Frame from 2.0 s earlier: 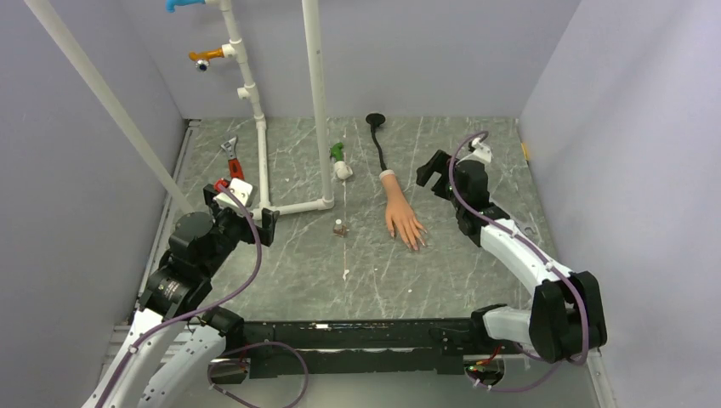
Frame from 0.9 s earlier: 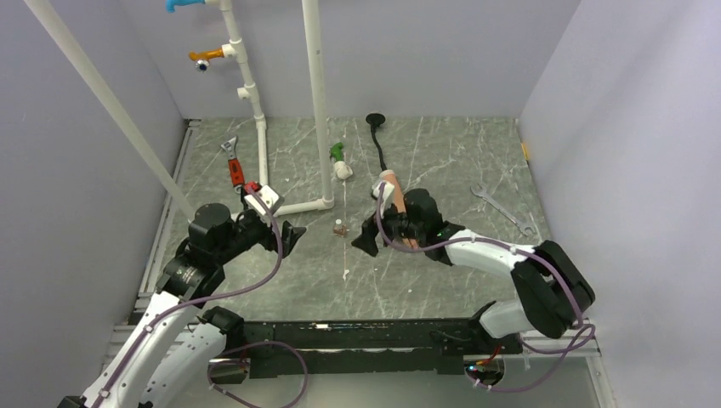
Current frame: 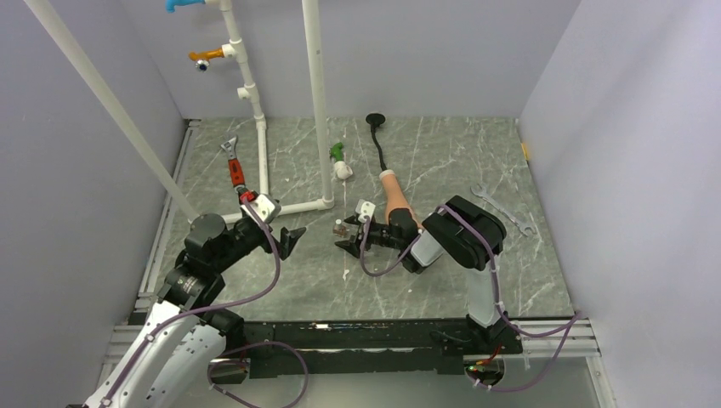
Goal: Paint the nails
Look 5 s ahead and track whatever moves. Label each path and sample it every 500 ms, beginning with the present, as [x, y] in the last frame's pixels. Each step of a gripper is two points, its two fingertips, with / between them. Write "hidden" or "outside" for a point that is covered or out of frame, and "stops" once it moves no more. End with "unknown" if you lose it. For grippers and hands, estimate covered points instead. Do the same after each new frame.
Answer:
nail polish bottle with white cap: [340, 228] [340, 228] [338, 229] [339, 223] [341, 225] [337, 254] [328, 250] [324, 248] stops
robot's left gripper: [279, 202]/[305, 227] [280, 201]/[305, 227] [282, 203]/[306, 228] [287, 205]/[310, 233] [303, 218]/[316, 253] [314, 231]/[319, 265] [318, 240]/[320, 264] [317, 242]/[319, 258] stops
robot's right gripper: [335, 244]/[343, 222] [334, 238]/[338, 226] [338, 236]/[340, 231] [338, 231]/[340, 226] [341, 233]/[342, 226] [338, 261]/[338, 254] [329, 256]/[329, 248] [324, 255]/[323, 247] stops

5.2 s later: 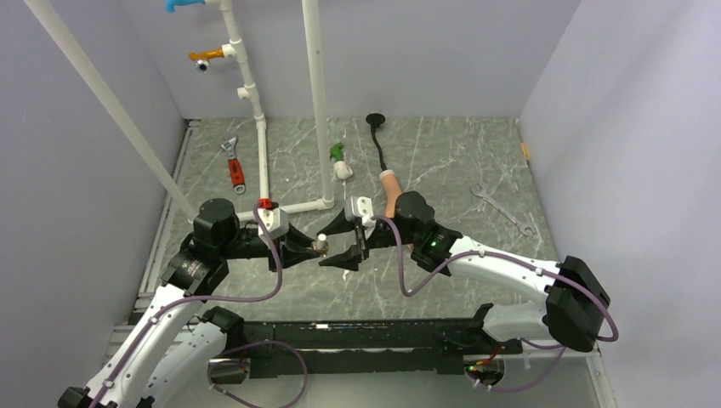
nail polish bottle with white cap: [320, 245] [318, 239] [315, 232] [312, 222] [309, 218] [306, 219] [305, 219] [306, 220] [308, 228] [313, 240] [316, 245]
robot's left gripper: [318, 246]/[319, 253] [316, 241]/[317, 248] [312, 234]/[315, 241] [310, 224]/[313, 230] [305, 221]/[309, 226] [304, 220]/[308, 226] [304, 222]/[308, 227] [304, 223]/[308, 228] [305, 230]/[309, 235] [312, 243]/[314, 250] [317, 248]/[317, 256]
robot's right gripper: [319, 262]/[317, 235] [321, 253]/[325, 219] [327, 238]/[342, 203] [330, 232]/[348, 200] [316, 224]/[329, 199] [306, 208]/[316, 195] [304, 209]/[313, 200] [302, 211]/[305, 207] [304, 220]/[306, 216] [307, 236]/[307, 230] [312, 256]/[309, 236]

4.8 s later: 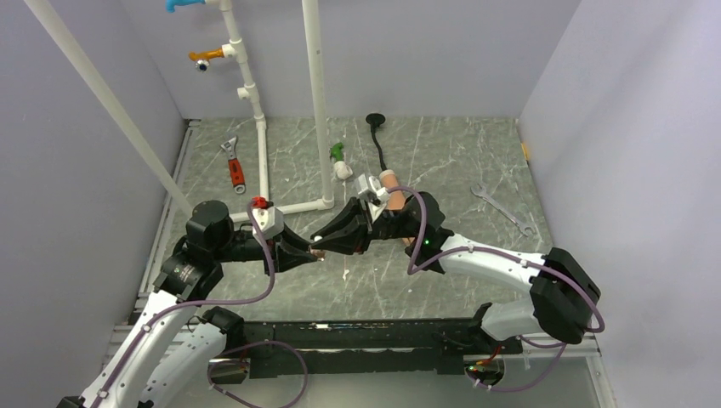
nail polish bottle with white cap: [317, 248] [315, 237] [309, 225] [306, 220] [307, 226] [310, 236] [314, 244] [316, 240] [314, 235] [317, 237] [318, 240]
robot's left gripper: [316, 249]/[317, 256] [316, 244]/[317, 251] [307, 224]/[310, 230] [306, 223]/[309, 228] [305, 225]/[309, 231] [312, 240]/[315, 247] [316, 248]/[317, 254] [316, 244]/[317, 251] [314, 238]/[316, 244] [316, 240]/[318, 247] [319, 244]/[320, 251]
robot's right gripper: [311, 245]/[310, 238] [310, 250]/[310, 223] [309, 216]/[320, 204] [298, 211]/[308, 202] [302, 214]/[305, 210] [306, 231]/[307, 226] [299, 243]/[299, 236] [304, 261]/[304, 225] [316, 239]/[322, 212] [327, 249]/[329, 225] [323, 246]/[322, 236]

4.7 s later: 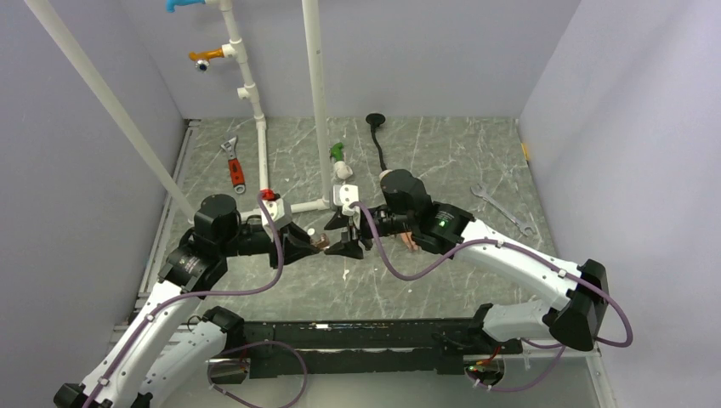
nail polish bottle with white cap: [318, 239] [319, 242] [321, 239] [324, 228] [322, 231] [320, 231] [320, 230] [321, 228] [324, 216] [330, 201] [332, 207]
robot's left gripper: [318, 242]/[319, 249] [319, 244]/[320, 250] [311, 230]/[317, 253] [312, 218]/[320, 245] [318, 223]/[321, 238] [319, 225]/[321, 239] [320, 231]/[321, 238] [320, 230]/[321, 237] [321, 208]/[323, 214] [328, 201]/[330, 208] [331, 209]/[332, 216]
robot's right gripper: [325, 251]/[325, 229] [323, 247]/[322, 237] [328, 245]/[328, 236] [328, 233]/[328, 224] [325, 238]/[324, 229] [323, 238]/[322, 229] [322, 237]/[322, 228] [325, 246]/[325, 213] [329, 227]/[340, 189] [345, 203]/[364, 171] [335, 215]/[346, 186]

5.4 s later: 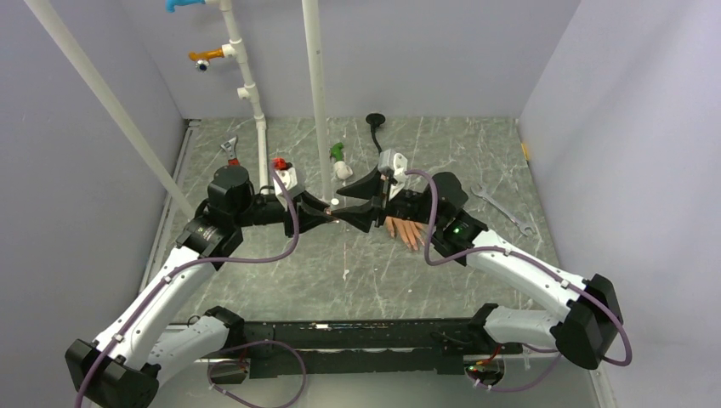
nail polish bottle with white cap: [332, 210] [333, 215] [334, 221] [335, 227] [332, 223] [328, 215] [325, 211] [325, 210] [327, 213] [331, 223] [335, 232]
robot's left gripper: [331, 211]/[333, 217] [332, 211]/[333, 218] [332, 215]/[333, 221] [332, 226]/[333, 233] [333, 232]/[333, 239] [326, 214]/[328, 220] [324, 210]/[327, 216] [324, 210]/[327, 216] [325, 212]/[327, 218] [331, 224]/[331, 231] [334, 235]/[334, 242]
robot's right gripper: [332, 211]/[337, 191] [330, 210]/[331, 201] [330, 212]/[331, 206] [332, 226]/[332, 220] [333, 240]/[331, 222] [330, 219]/[338, 196] [320, 205]/[329, 194] [320, 203]/[326, 196] [320, 207]/[323, 203] [327, 222]/[328, 216] [331, 235]/[331, 229]

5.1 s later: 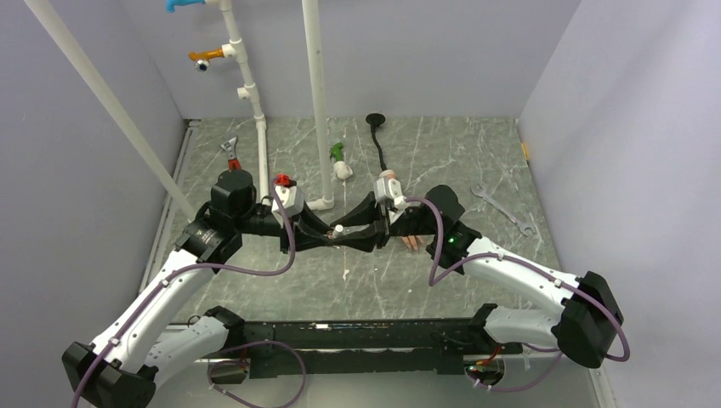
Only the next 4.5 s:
nail polish bottle with white cap: [336, 234] [333, 227] [331, 220] [329, 215] [329, 223] [333, 234] [335, 231] [337, 229] [335, 225] [334, 218]
robot's left gripper: [334, 235]/[334, 242] [328, 219]/[330, 225] [327, 213]/[329, 220] [326, 214]/[328, 221] [328, 222]/[329, 229] [331, 235]/[331, 242] [334, 240]/[333, 247] [334, 228]/[334, 235] [333, 223]/[334, 229] [331, 216]/[333, 222]
robot's right gripper: [331, 240]/[330, 224] [333, 228]/[339, 196] [325, 216]/[330, 200] [325, 210]/[326, 208] [324, 221]/[325, 217] [328, 235]/[327, 231] [331, 241]/[329, 235] [334, 254]/[326, 221] [331, 222]/[340, 191] [331, 207]/[345, 182]

